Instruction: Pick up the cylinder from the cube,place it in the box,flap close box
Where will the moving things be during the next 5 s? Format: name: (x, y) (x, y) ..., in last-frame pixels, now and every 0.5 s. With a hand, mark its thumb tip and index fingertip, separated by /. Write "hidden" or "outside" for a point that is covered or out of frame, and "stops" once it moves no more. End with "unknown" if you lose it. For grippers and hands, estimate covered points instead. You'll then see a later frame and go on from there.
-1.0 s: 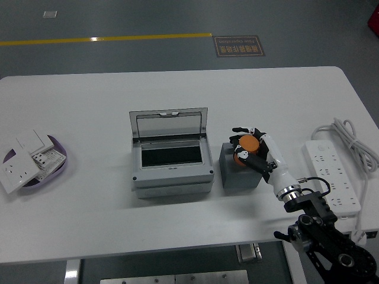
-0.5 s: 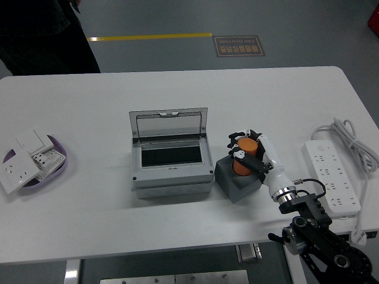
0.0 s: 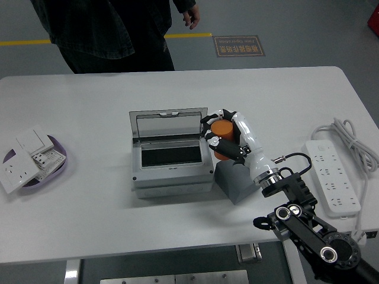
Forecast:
orange cylinder: (223, 140) (181, 143) (176, 148) (175, 152) (169, 159) stops
transparent hinged box lid: (169, 124) (169, 124) (169, 124) (169, 124) (169, 125) (169, 125) (169, 127) (169, 134) (171, 148) (171, 154) (171, 154)
white and black robot hand: (206, 135)/(201, 121) (163, 150)/(156, 140) (158, 157)/(151, 149) (161, 158)/(153, 145) (152, 153)/(141, 131) (147, 129)/(139, 106) (159, 118)/(153, 98) (166, 132)/(161, 114) (178, 140)/(172, 125) (216, 114)/(212, 100) (297, 93)/(294, 71)
human hand on the left: outside (121, 72)/(126, 88) (148, 110)/(131, 138) (149, 110)/(131, 139) (149, 109)/(131, 139) (149, 108)/(131, 139) (150, 110)/(131, 139) (136, 102)/(116, 131) (101, 83)/(82, 110) outside outside
human hand on the right: (187, 25)/(191, 28) (200, 93)/(210, 111) (192, 108)/(208, 135) (191, 109)/(208, 134) (192, 109)/(209, 134) (192, 109)/(209, 134) (193, 108)/(209, 136) (190, 102)/(205, 128) (179, 91)/(193, 107) outside outside

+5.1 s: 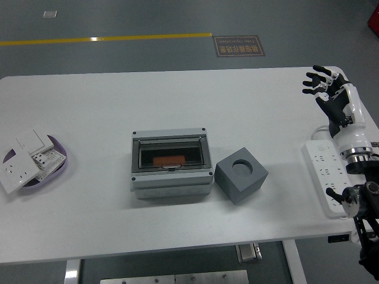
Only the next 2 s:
white and black robot hand: (316, 93)/(314, 67) (320, 83)/(323, 66) (323, 91)/(329, 70) (320, 94)/(325, 72) (322, 94)/(327, 73)

